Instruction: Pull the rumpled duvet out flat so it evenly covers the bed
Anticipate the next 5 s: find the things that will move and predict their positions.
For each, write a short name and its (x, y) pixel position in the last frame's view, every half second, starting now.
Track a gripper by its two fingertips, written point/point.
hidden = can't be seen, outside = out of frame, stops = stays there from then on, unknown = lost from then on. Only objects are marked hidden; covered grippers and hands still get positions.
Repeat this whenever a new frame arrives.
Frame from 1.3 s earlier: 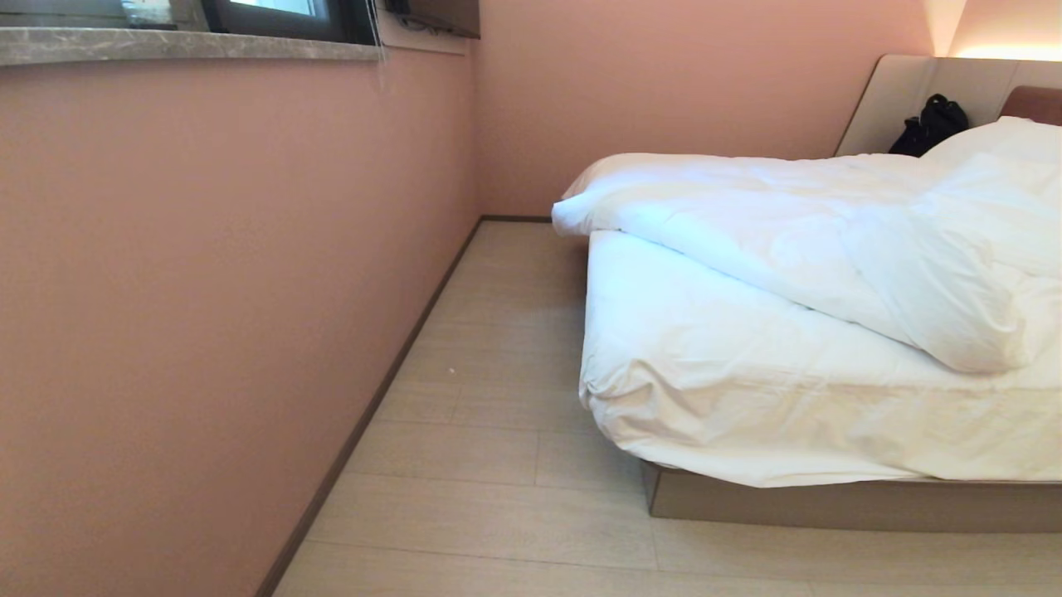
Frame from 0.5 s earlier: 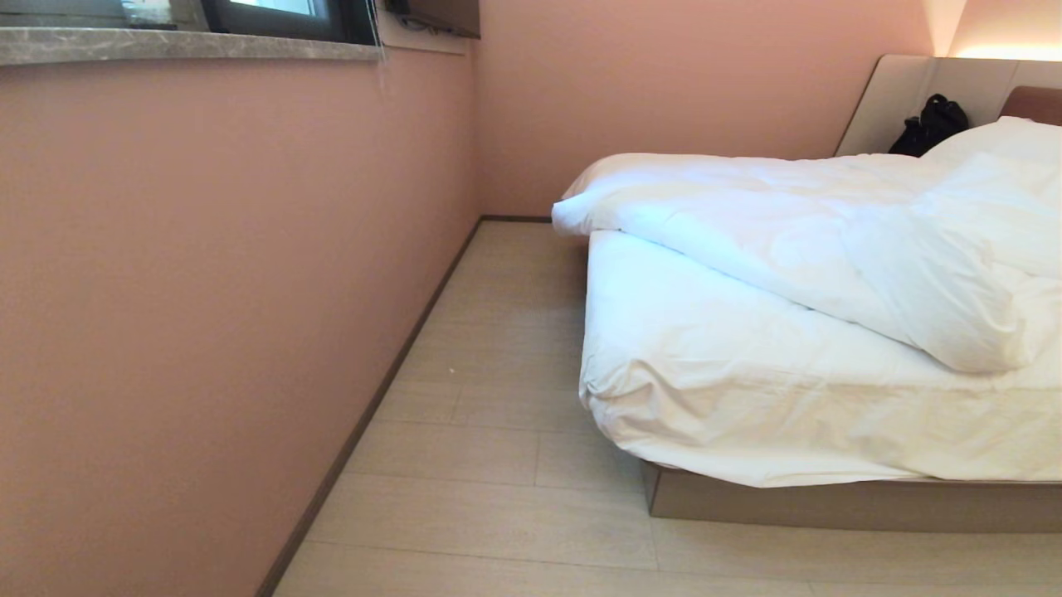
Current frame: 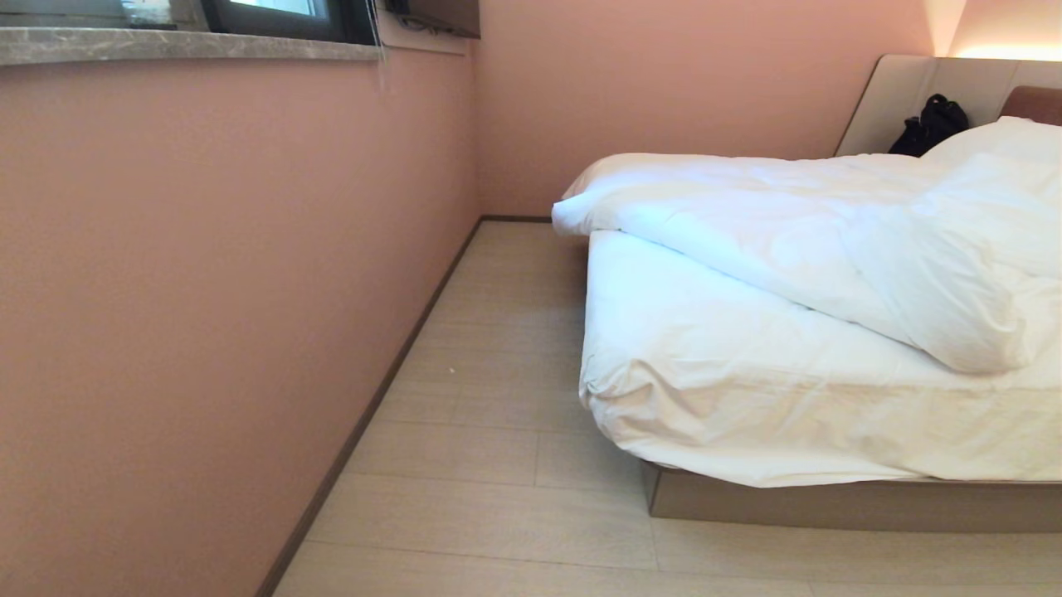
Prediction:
white duvet: (855, 240) (863, 252) (872, 263) (879, 274) (878, 275) (877, 276) (874, 278) (855, 286) (830, 292) (800, 297) (763, 301)

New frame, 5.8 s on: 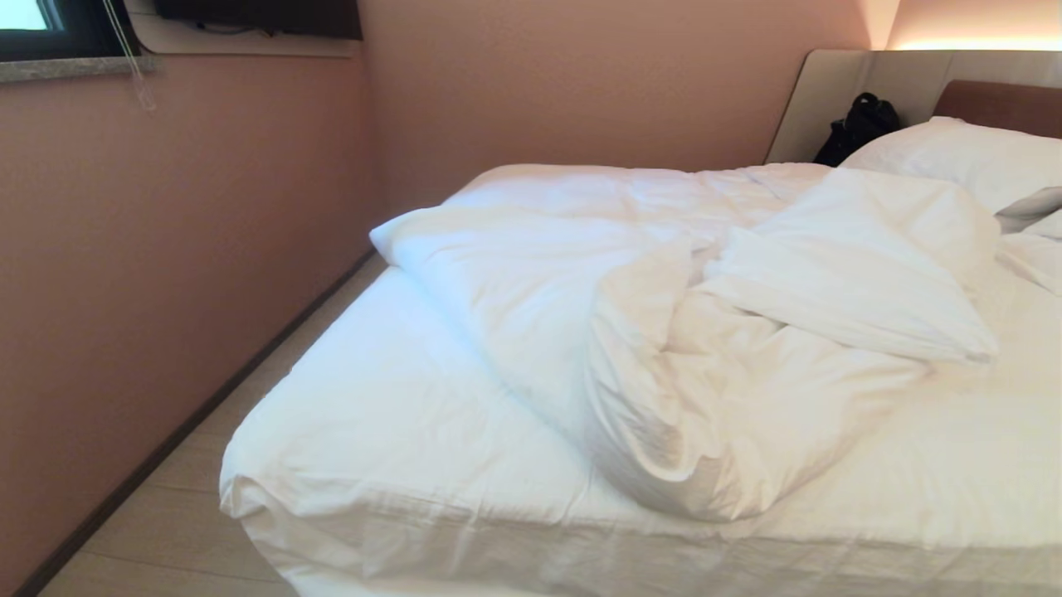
white duvet: (702, 303) (657, 305) (604, 307) (557, 308) (527, 309) (502, 311) (476, 312) (455, 313) (435, 315) stops

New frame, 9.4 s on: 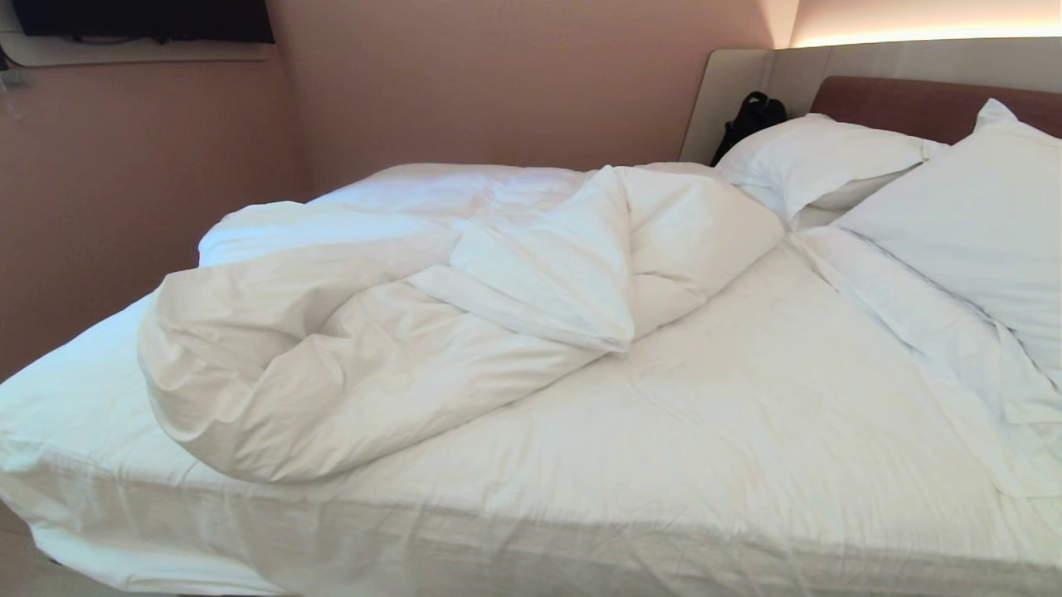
robot's right gripper: outside (1030, 426)/(1030, 426) (812, 301)/(812, 301) (695, 244)/(696, 244) (651, 289)/(651, 289) (639, 313)/(653, 330) (618, 318)/(645, 349) (598, 318)/(629, 353) (587, 315)/(619, 351) (584, 304)/(615, 341) (582, 300)/(612, 336)

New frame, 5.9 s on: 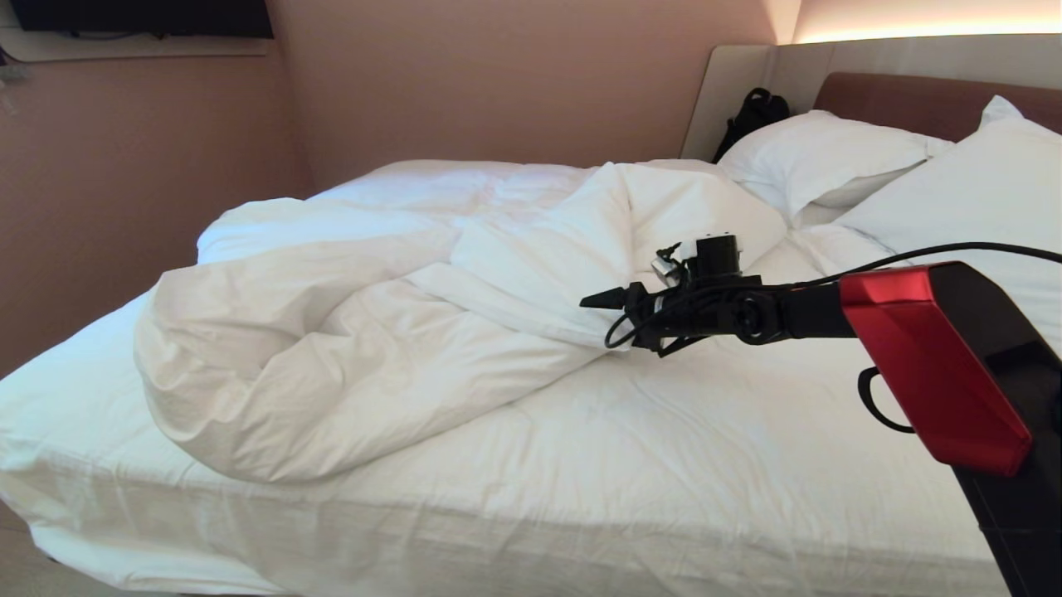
white duvet: (445, 297) (445, 297) (445, 295) (445, 294) (445, 294) (447, 294) (451, 294) (456, 294) (462, 296) (468, 297) (480, 301)
robot's right gripper: (581, 302)/(608, 335) (594, 317)/(595, 318) (595, 311)/(596, 311) (601, 296)/(601, 296) (616, 280)/(616, 280) (660, 271)/(660, 272) (682, 277)/(683, 277) (709, 273)/(710, 273) (740, 294)/(741, 294) (773, 310)/(773, 310) (805, 328)/(805, 328)

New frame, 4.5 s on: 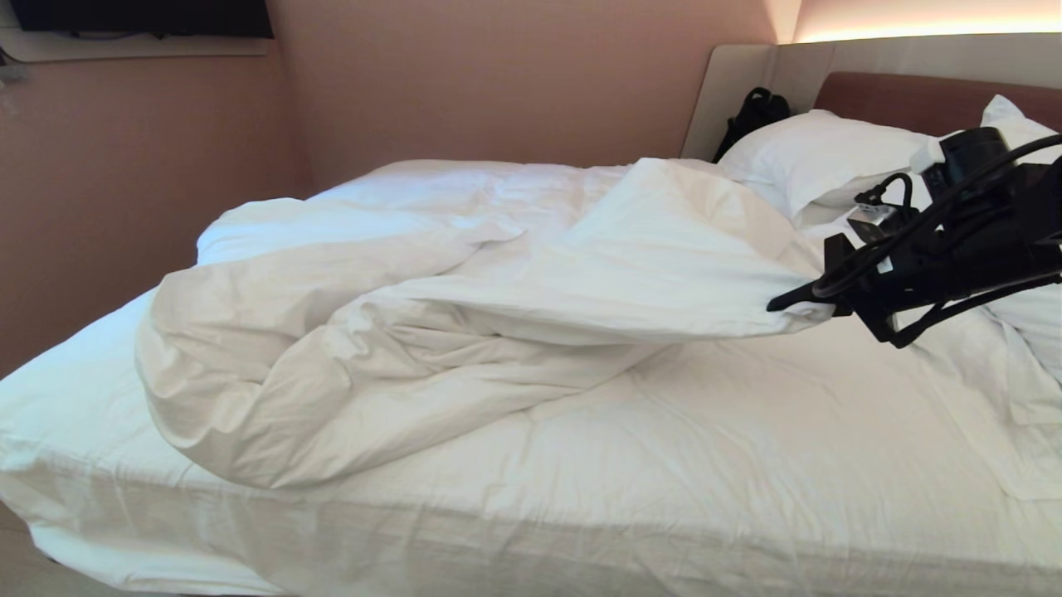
white duvet: (468, 297) (481, 301) (494, 305) (508, 310) (521, 315) (534, 320) (547, 327) (564, 342) (581, 369) (589, 387) (597, 400)
robot's right gripper: (775, 311)/(775, 311) (807, 328)/(807, 328) (855, 340)/(855, 341) (899, 357)/(899, 357) (928, 375)/(928, 375) (957, 380)/(957, 381) (997, 392)/(998, 392) outside outside outside outside

